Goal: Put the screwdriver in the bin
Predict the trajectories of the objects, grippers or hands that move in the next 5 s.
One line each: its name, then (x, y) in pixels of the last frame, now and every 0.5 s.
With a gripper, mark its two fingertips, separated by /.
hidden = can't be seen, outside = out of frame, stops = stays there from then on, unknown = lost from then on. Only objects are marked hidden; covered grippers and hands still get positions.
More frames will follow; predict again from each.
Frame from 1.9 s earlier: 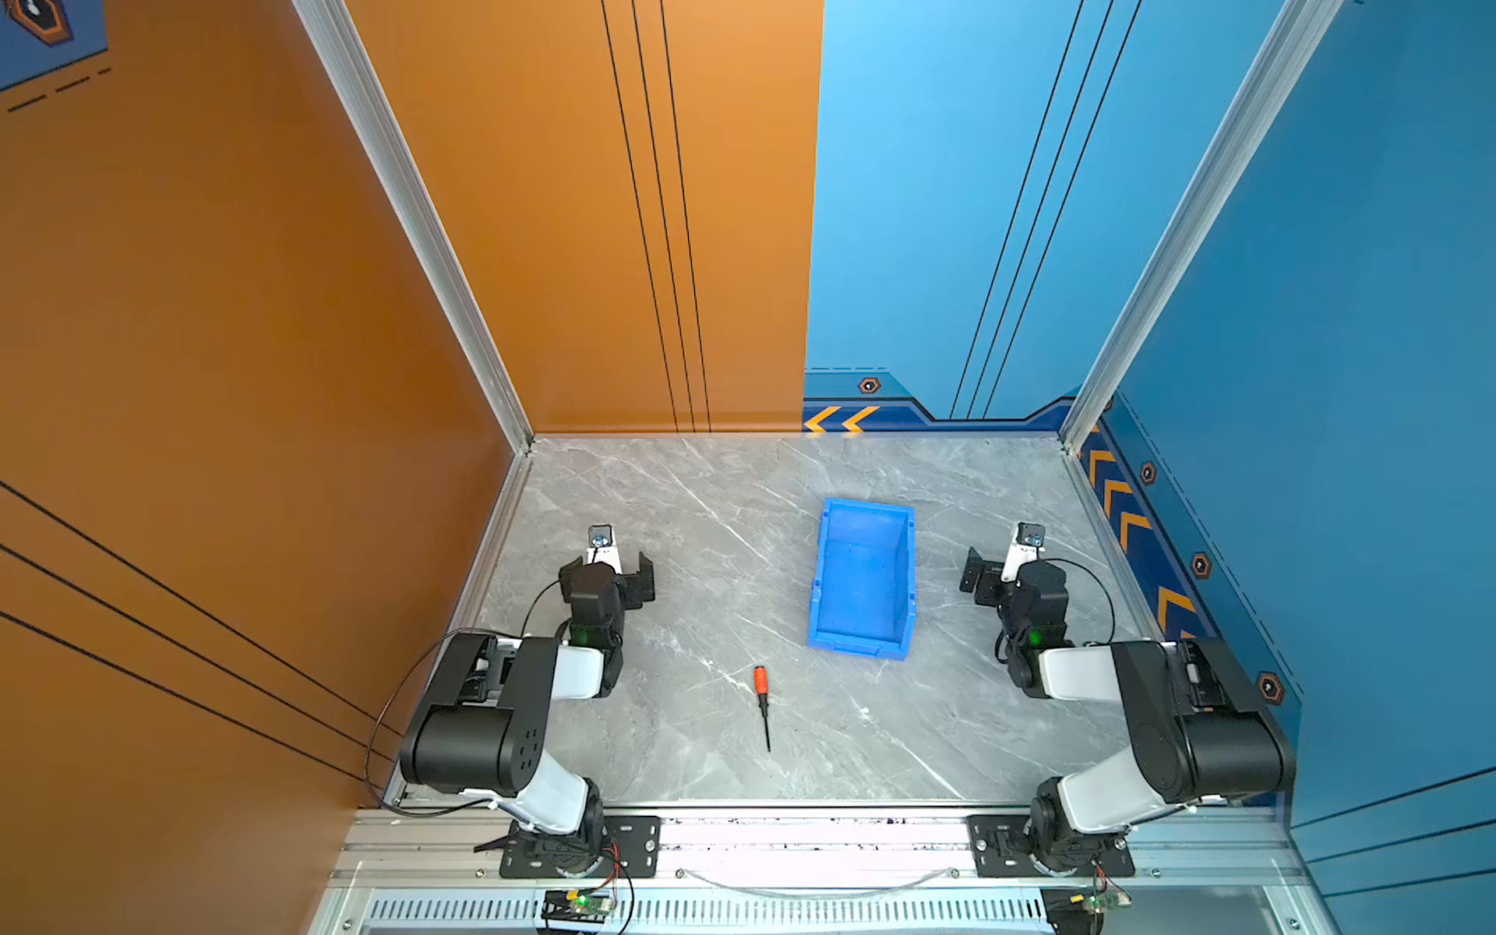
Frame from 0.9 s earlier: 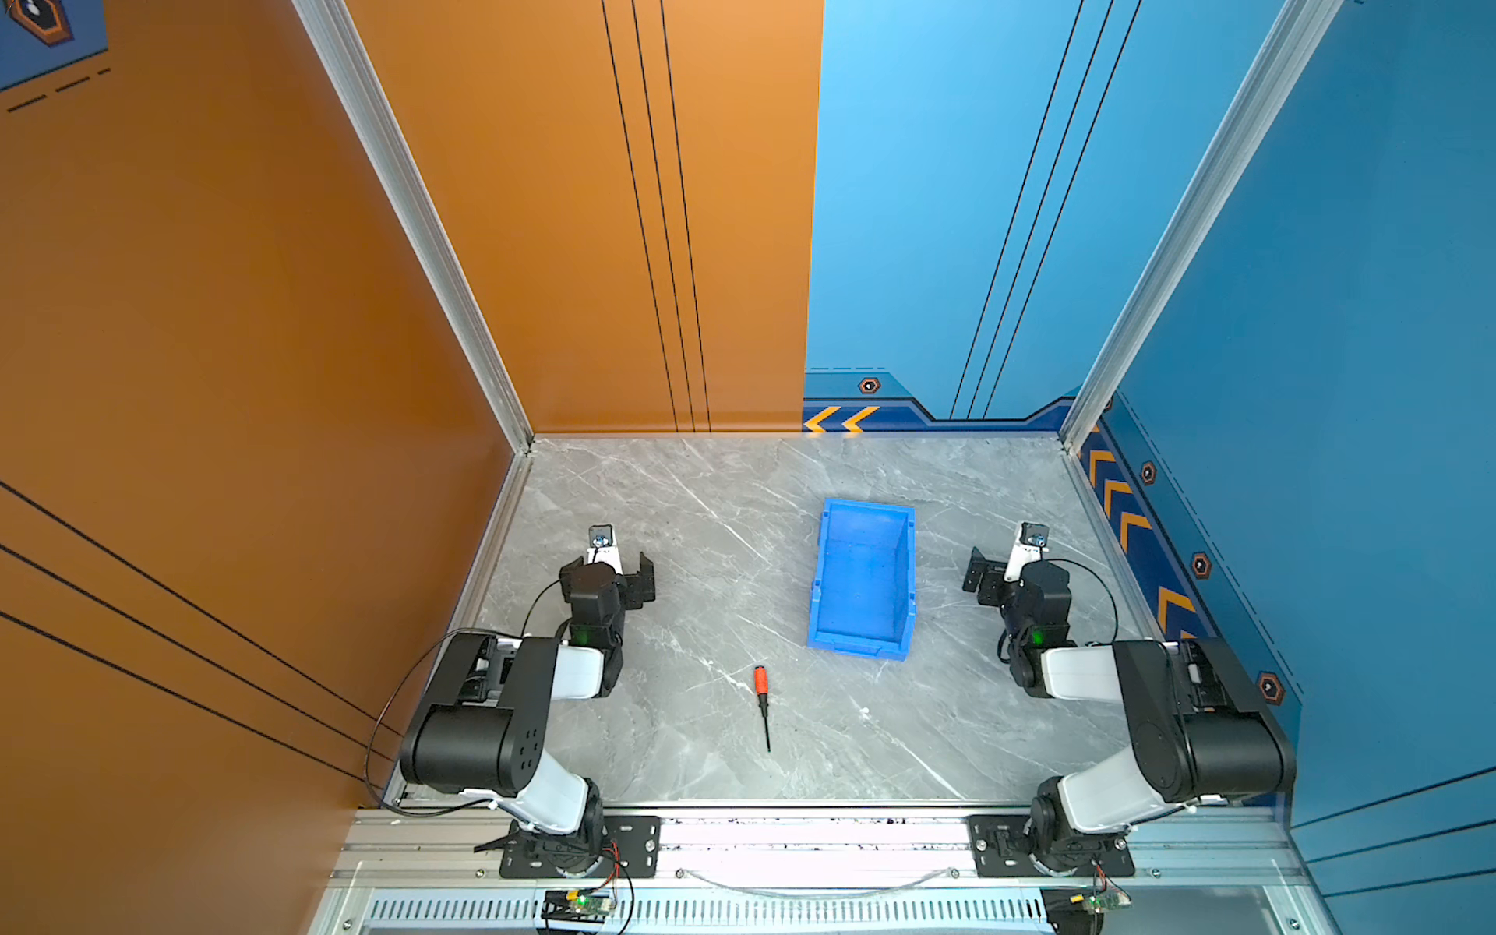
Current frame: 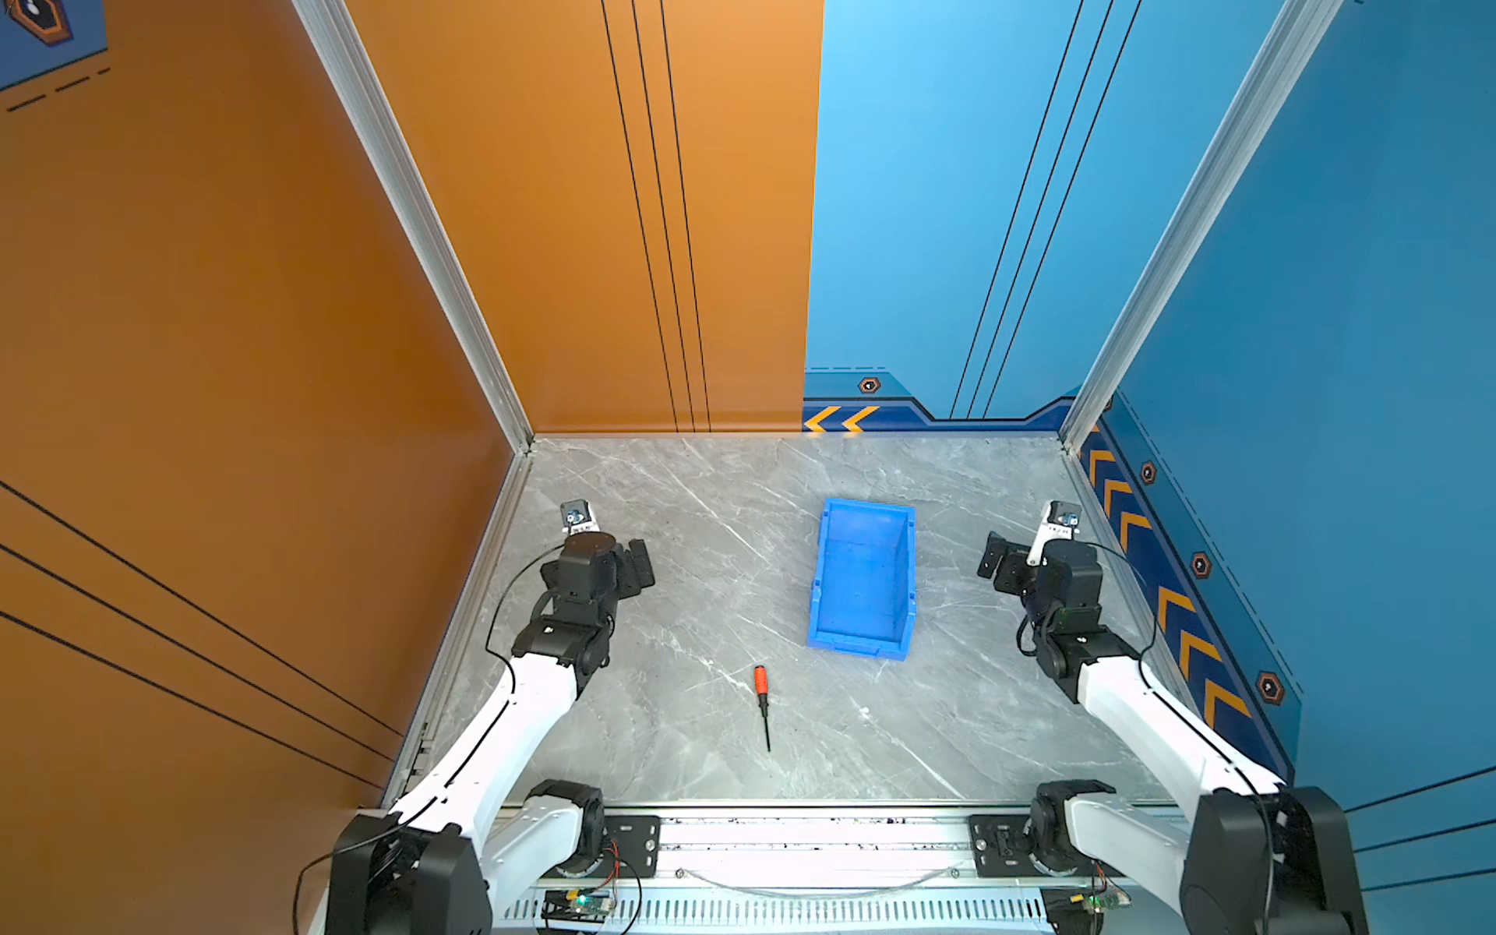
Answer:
red-handled screwdriver: (762, 706) (762, 706) (762, 706) (762, 706) (762, 706) (756, 710) (810, 650) (855, 603) stops
robot's left gripper: (576, 561)/(637, 546) (696, 657)/(757, 653) (747, 678)/(797, 674) (747, 687)/(786, 684) (751, 685)/(770, 683) (751, 687)/(761, 686) (800, 629)/(811, 629) (867, 567)/(878, 568) (861, 566)/(871, 566) (856, 578)/(866, 578) (850, 575)/(874, 577)
robot's right gripper: (991, 535)/(1054, 549) (912, 570)/(976, 561) (893, 631)/(944, 603) (881, 697)/(917, 645) (877, 703)/(911, 649) (879, 692)/(916, 640) (898, 675)/(942, 630) (934, 662)/(986, 629) (935, 659)/(989, 629) stops

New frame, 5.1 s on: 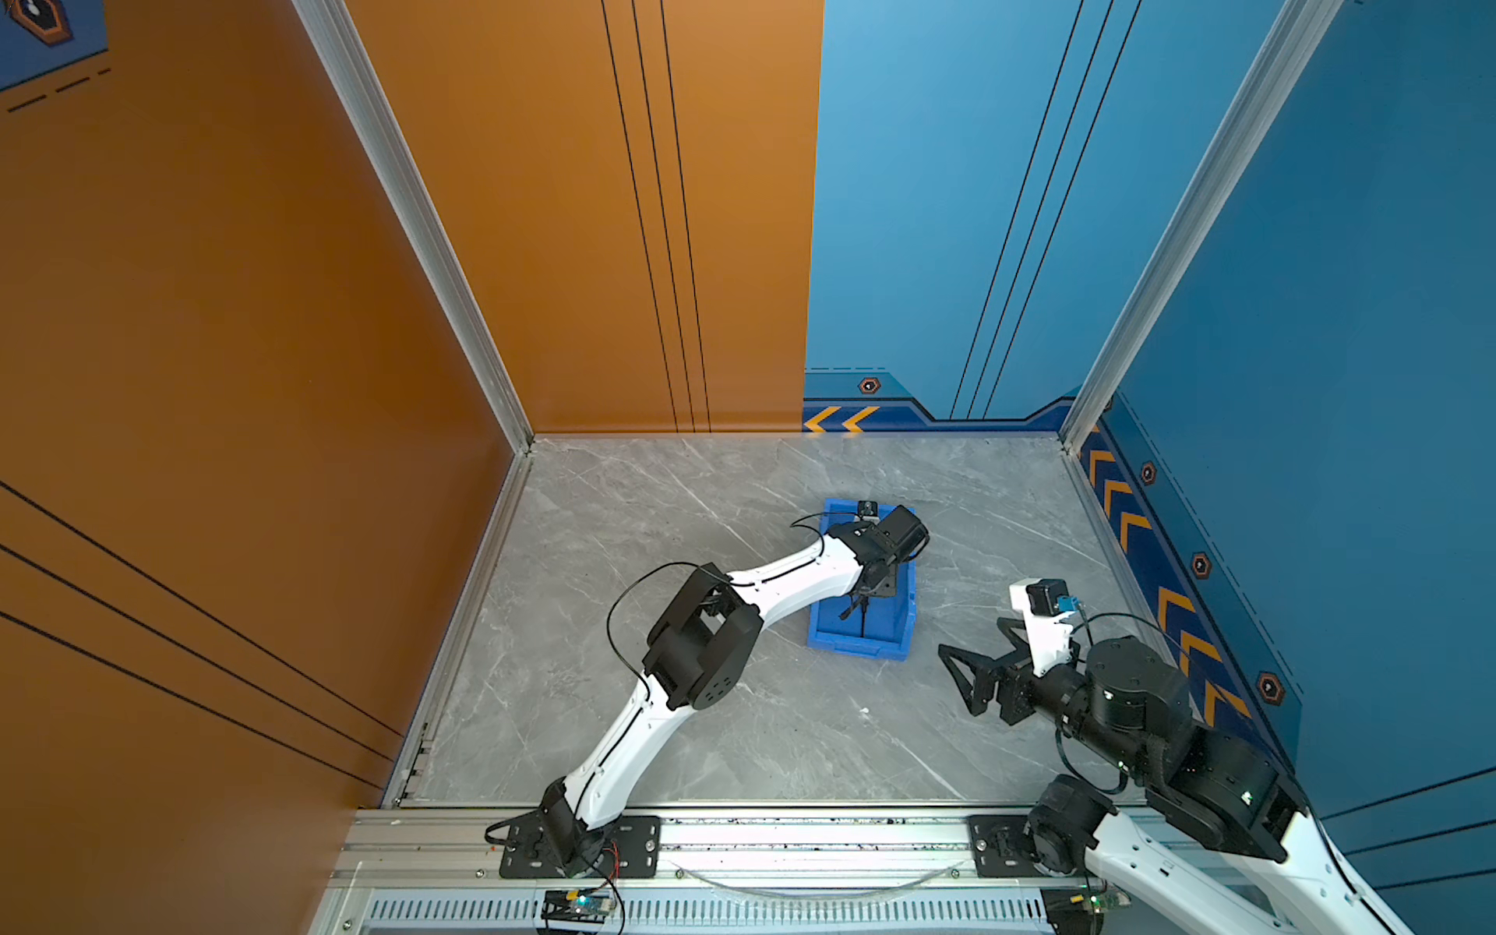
robot's left gripper: (850, 574)/(874, 576) (833, 548)/(890, 557) (679, 602)/(743, 611) (583, 622)/(650, 612) (558, 613)/(625, 600) (552, 623)/(619, 616) (562, 625)/(625, 622) (568, 603)/(630, 601) (578, 581)/(638, 579) (586, 572)/(643, 570) (582, 569)/(639, 565)
robot's right gripper: (940, 649)/(996, 624) (958, 622)/(1022, 612) (1006, 583)/(1075, 604) (1021, 586)/(1089, 606) (1010, 591)/(1077, 601) (1004, 603)/(1070, 612) (1002, 613)/(1067, 622) (995, 597)/(1058, 606) (986, 573)/(1045, 581) (982, 559)/(1040, 567) (977, 560)/(1034, 569)

